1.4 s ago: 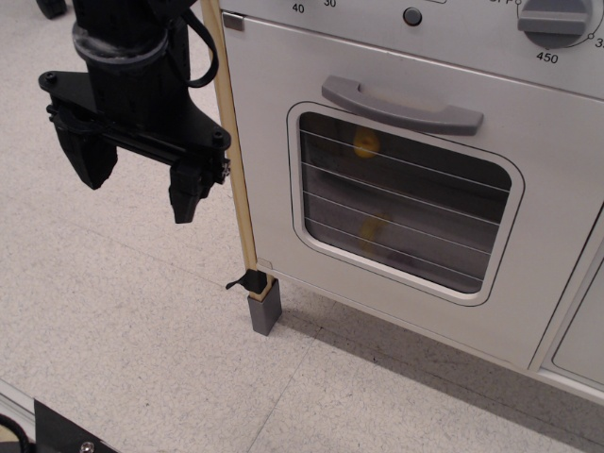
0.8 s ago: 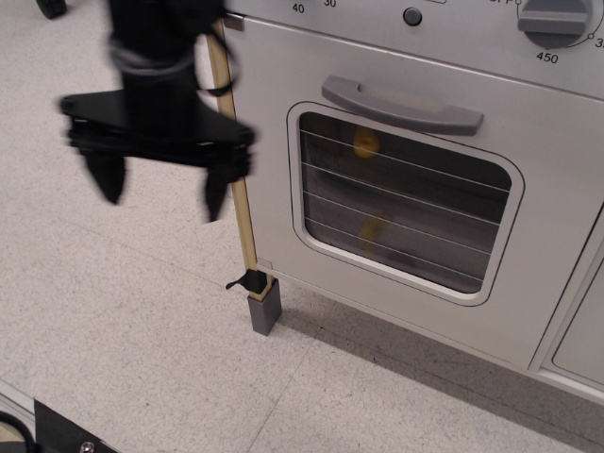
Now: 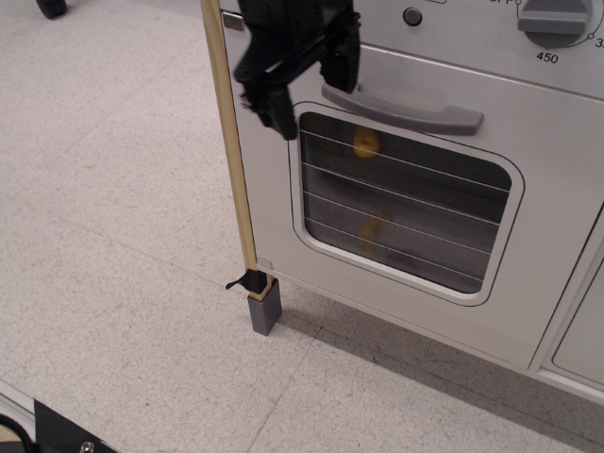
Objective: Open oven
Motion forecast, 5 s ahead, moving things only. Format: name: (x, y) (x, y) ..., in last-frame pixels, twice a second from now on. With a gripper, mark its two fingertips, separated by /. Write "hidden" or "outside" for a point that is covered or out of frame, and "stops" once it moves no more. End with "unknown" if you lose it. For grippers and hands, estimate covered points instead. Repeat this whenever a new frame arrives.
white oven door with window and gray handle: (406, 193) (406, 193) (405, 194) (398, 215) (372, 246) (365, 256) (366, 255) (363, 256) (346, 263) (268, 277) (181, 274)
black two-finger gripper: (290, 139)/(348, 93) (336, 153)/(381, 101) (363, 166)/(400, 108) (338, 188)/(382, 126) (282, 207)/(338, 153) (253, 177)/(314, 126) (314, 152)/(380, 97) (392, 235)/(470, 186) (337, 270)/(427, 221) (190, 287)/(291, 279) (69, 253)/(160, 273)

